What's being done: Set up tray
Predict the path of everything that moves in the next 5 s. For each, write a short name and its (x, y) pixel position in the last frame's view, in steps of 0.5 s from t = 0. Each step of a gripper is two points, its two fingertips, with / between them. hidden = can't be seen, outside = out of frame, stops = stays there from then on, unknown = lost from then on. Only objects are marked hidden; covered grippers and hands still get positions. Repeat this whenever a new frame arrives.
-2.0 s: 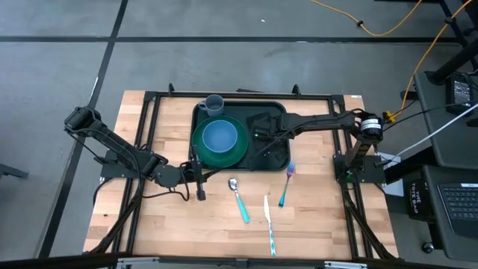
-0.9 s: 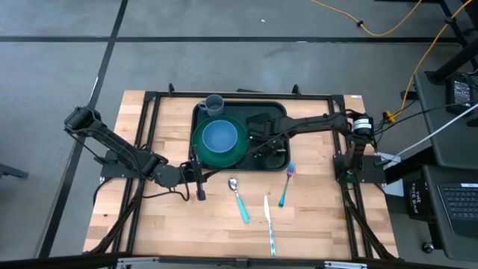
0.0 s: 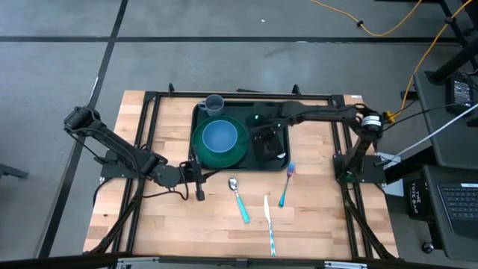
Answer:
robot's left gripper: (222, 169)/(222, 169) (208, 165)/(208, 165) (196, 151)/(196, 151) (196, 141)/(196, 141) (196, 139)/(196, 139) (196, 139)/(196, 139) (196, 139)/(196, 139) (197, 143)/(197, 143) (196, 143)/(196, 143) (193, 145)/(193, 145) (193, 148)/(193, 148)
robot's right gripper: (259, 140)/(259, 137) (256, 129)/(256, 129) (258, 125)/(258, 125) (265, 123)/(265, 123) (266, 123)/(267, 123) (270, 120)/(270, 120) (275, 119)/(275, 119) (271, 116)/(271, 116) (269, 114)/(269, 114) (272, 132)/(272, 132) (270, 146)/(270, 146)

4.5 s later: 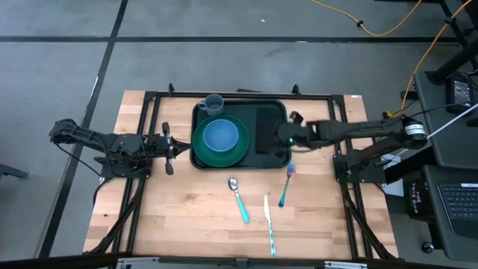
robot's right gripper: (272, 132)/(272, 132) (270, 146)/(270, 146) (277, 158)/(277, 158) (278, 177)/(279, 177) (289, 180)/(289, 180) (289, 180)/(294, 180) (288, 181)/(295, 180) (285, 182)/(292, 182) (285, 182)/(291, 182) (287, 181)/(292, 182) (290, 181)/(291, 181)

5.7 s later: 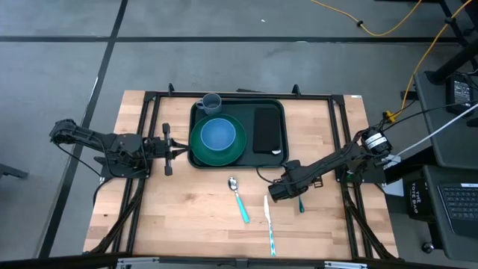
iridescent fork: (296, 190) (286, 183) (277, 162) (272, 158) (268, 153) (266, 143) (266, 132) stops
robot's right gripper: (296, 184)/(298, 184) (282, 178)/(283, 177) (269, 158)/(270, 157) (263, 151)/(264, 150) (262, 149)/(262, 149) (263, 140)/(263, 140) (265, 127)/(266, 127) (261, 126)/(261, 126) (261, 123)/(261, 123) (263, 124)/(264, 124) (265, 127)/(266, 127)

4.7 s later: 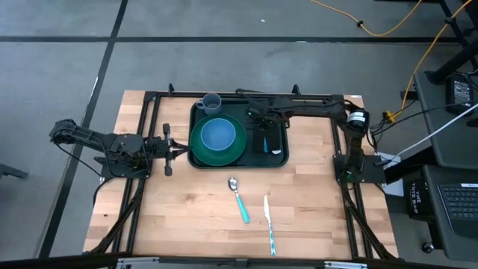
robot's left gripper: (193, 148)/(193, 148) (193, 148)/(193, 148) (193, 148)/(193, 148) (193, 148)/(193, 148) (193, 148)/(193, 149) (193, 149)/(193, 149) (193, 149)/(193, 149) (193, 149)/(193, 149) (193, 149)/(193, 149) (190, 157)/(190, 157) (189, 157)/(189, 158)
robot's right gripper: (264, 126)/(264, 126) (266, 126)/(266, 126) (267, 125)/(268, 125) (266, 124)/(266, 124) (266, 127)/(267, 127) (267, 127)/(268, 127) (267, 127)/(268, 127) (267, 127)/(268, 127) (260, 120)/(261, 120) (245, 159)/(245, 158) (239, 187)/(240, 186)

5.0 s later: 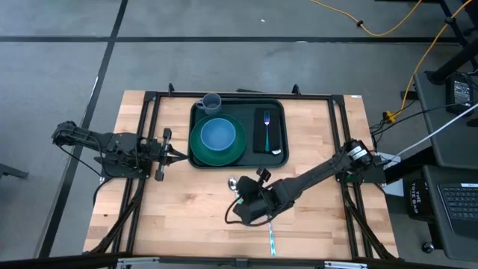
spoon with teal handle: (239, 200) (239, 200) (239, 200) (239, 200) (239, 200) (239, 200) (239, 200) (240, 199) (242, 197) (241, 197) (247, 177)
robot's right gripper: (239, 187)/(240, 186) (237, 199)/(237, 198) (241, 205)/(241, 205) (242, 198)/(242, 198) (239, 199)/(242, 195) (238, 206)/(243, 198) (237, 206)/(243, 198) (239, 201)/(244, 193) (242, 197)/(243, 196) (240, 197)/(242, 195) (245, 177)/(246, 175)

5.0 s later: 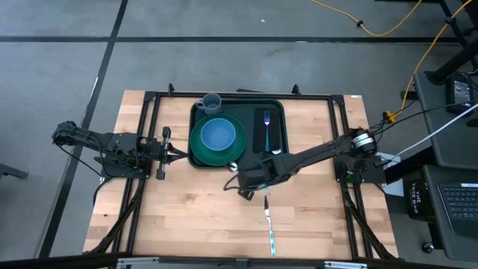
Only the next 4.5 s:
spoon with teal handle: (247, 177) (251, 170) (251, 162) (249, 156) (246, 149) (249, 137) (256, 128) stops
robot's left gripper: (189, 155)/(189, 155) (189, 153)/(189, 153) (184, 146)/(184, 146) (186, 146)/(186, 146) stops
robot's right gripper: (245, 177)/(246, 175) (246, 170)/(247, 168) (243, 163)/(244, 160) (240, 155)/(241, 152) (239, 150)/(239, 148) (245, 134)/(246, 132) (255, 127)/(257, 126) (259, 120)/(261, 119) (258, 125)/(260, 125) (259, 128)/(261, 129)

